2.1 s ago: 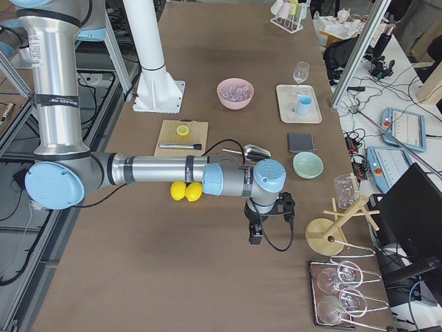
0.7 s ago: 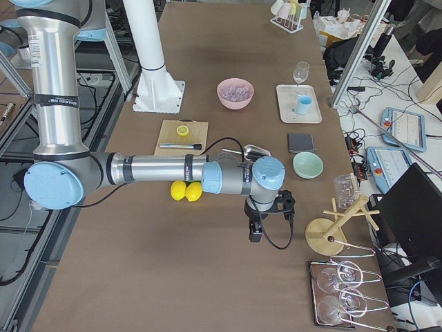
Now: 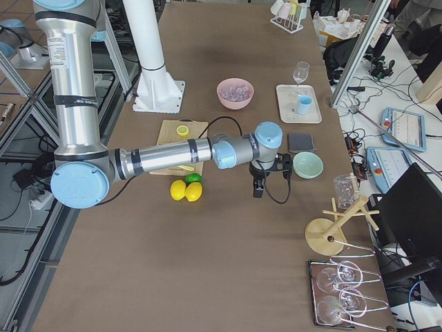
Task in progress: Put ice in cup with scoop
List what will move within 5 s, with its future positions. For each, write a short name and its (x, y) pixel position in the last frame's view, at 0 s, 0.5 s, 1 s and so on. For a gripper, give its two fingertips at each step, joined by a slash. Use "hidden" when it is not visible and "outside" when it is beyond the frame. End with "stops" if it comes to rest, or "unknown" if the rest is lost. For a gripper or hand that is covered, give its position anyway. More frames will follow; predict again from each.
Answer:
metal ice scoop: hidden hidden (253, 154) (253, 154) (253, 154) (252, 154) (254, 151) (258, 142) (262, 132) (256, 121) (248, 109)
robot's left gripper: outside/(248, 5) (251, 4)/(249, 9) (250, 13)/(246, 17) (249, 34)/(241, 36) (240, 57)/(228, 57) (237, 72)/(223, 72) (243, 80)/(229, 79) (249, 84)/(235, 83) (250, 87)/(235, 86) (248, 89)/(234, 88) (247, 90)/(232, 89)
robot's right gripper: (256, 170)/(256, 189) (249, 142)/(247, 159) (234, 138)/(232, 153) (233, 142)/(230, 156) (230, 144)/(227, 158) (230, 150)/(228, 158) (231, 151)/(231, 155) (237, 142)/(237, 145) (239, 135)/(239, 139) (237, 123)/(239, 126) (230, 114)/(234, 115)

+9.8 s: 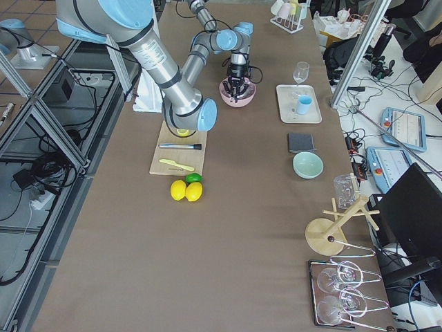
metal ice scoop: (238, 91) (239, 90) (240, 89) (241, 87) (242, 83) (246, 82) (260, 87) (274, 92) (284, 98) (294, 103) (297, 95)
robot's left gripper: (247, 85)/(233, 84) (247, 84)/(233, 83) (247, 84)/(233, 83) (248, 84)/(233, 83) (248, 84)/(233, 83) (248, 84)/(233, 83) (248, 84)/(234, 83) (253, 71)/(238, 70) (260, 48)/(247, 48) (266, 31)/(256, 33) (267, 16)/(259, 20)
robot's right gripper: (231, 102)/(235, 103) (231, 102)/(234, 102) (231, 101)/(234, 102) (231, 100)/(234, 100) (232, 95)/(235, 96) (231, 97)/(234, 98) (242, 101)/(245, 102) (255, 108)/(258, 110) (265, 115)/(267, 118) (272, 107)/(273, 110) (275, 97)/(277, 99)

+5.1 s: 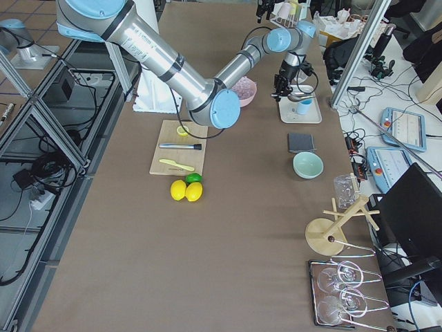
metal ice scoop: (298, 94) (295, 93) (292, 91) (289, 90) (290, 90) (295, 93) (301, 96) (294, 108) (277, 126) (254, 140) (246, 146)
robot's left gripper: (267, 15)/(260, 18) (261, 4)/(256, 8) outside/(247, 1) outside outside outside outside outside stops
robot's right gripper: (275, 96)/(277, 98) (270, 94)/(272, 96) (267, 88)/(268, 91) (268, 88)/(270, 90) (270, 88)/(271, 90) (272, 86)/(274, 88) (282, 90)/(284, 93) (273, 108)/(274, 111) (250, 126)/(251, 129) (230, 140)/(230, 143) (220, 146)/(220, 149)

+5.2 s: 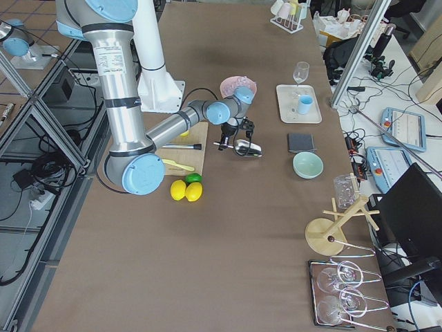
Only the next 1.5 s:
robot's right gripper: (219, 147)/(219, 150) (219, 149)/(218, 152) (222, 144)/(221, 152) (246, 133)/(244, 148)

